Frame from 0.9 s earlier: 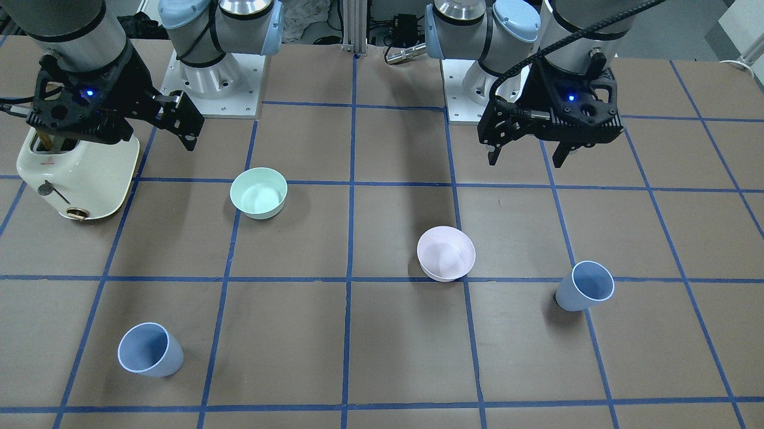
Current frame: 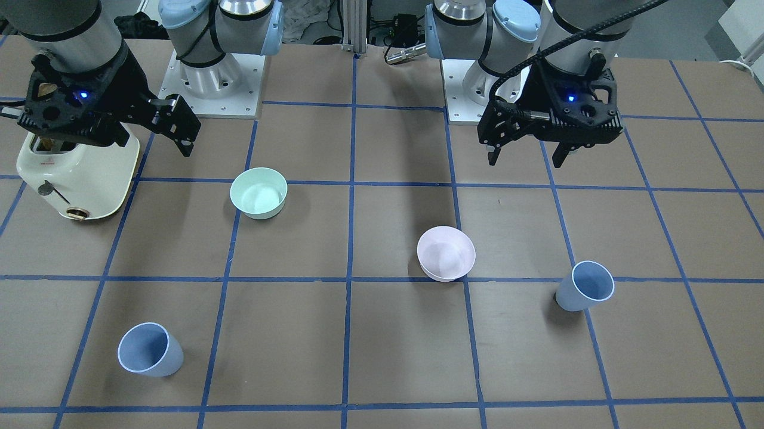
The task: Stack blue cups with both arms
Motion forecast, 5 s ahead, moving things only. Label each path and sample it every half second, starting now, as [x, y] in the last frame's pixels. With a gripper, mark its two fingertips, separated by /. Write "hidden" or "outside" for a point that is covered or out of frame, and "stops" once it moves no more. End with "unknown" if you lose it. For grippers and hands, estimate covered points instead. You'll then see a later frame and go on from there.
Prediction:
blue cup: [585, 286] [585, 286] [585, 286] [585, 286] [585, 286] [585, 286] [582, 289] [565, 302] [516, 308] [429, 305] [354, 303]
blue cup: [150, 350] [150, 350] [150, 350] [150, 350] [150, 350] [150, 350] [150, 350] [150, 350] [147, 346] [140, 335] [143, 323]
robot's left gripper: [551, 165]/[492, 163] [552, 165]/[493, 163] [554, 166]/[495, 164] [564, 195]/[506, 195] [594, 273]/[544, 276] [586, 286]/[544, 290] [566, 288]/[551, 290] [561, 298]/[558, 298] [468, 308]/[465, 308] [353, 297]/[350, 297] [334, 310]/[330, 310]
robot's right gripper: [189, 154]/[130, 144] [185, 164]/[126, 154] [185, 175]/[127, 166] [181, 193]/[122, 184] [145, 264]/[81, 263] [130, 330]/[68, 336] [142, 346]/[86, 351] [147, 346]/[101, 350] [131, 345]/[126, 346] [120, 339]/[118, 339] [112, 324]/[110, 324]

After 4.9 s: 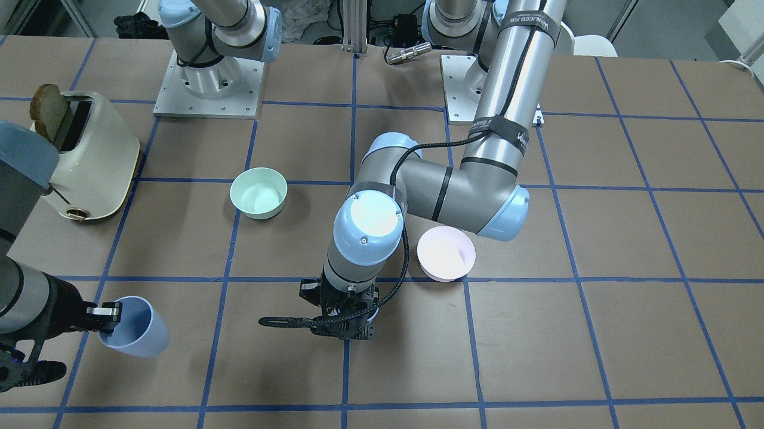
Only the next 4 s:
blue cup: [134, 327] [198, 299] [262, 272] [296, 270] [315, 280] [335, 290] [340, 296] [342, 300] [344, 305]
robot's left gripper: [334, 309]/[331, 309] [363, 286]/[320, 282] [439, 197]/[384, 193] [493, 177]/[437, 171] [510, 187]/[453, 183] stops
robot's right gripper: [112, 326]/[109, 326] [137, 301]/[134, 301] [229, 265]/[226, 265] [300, 263]/[297, 262] [316, 280]/[313, 280] [317, 285]/[315, 284] [319, 287]/[315, 286] [329, 288]/[297, 284] [283, 275]/[225, 267]

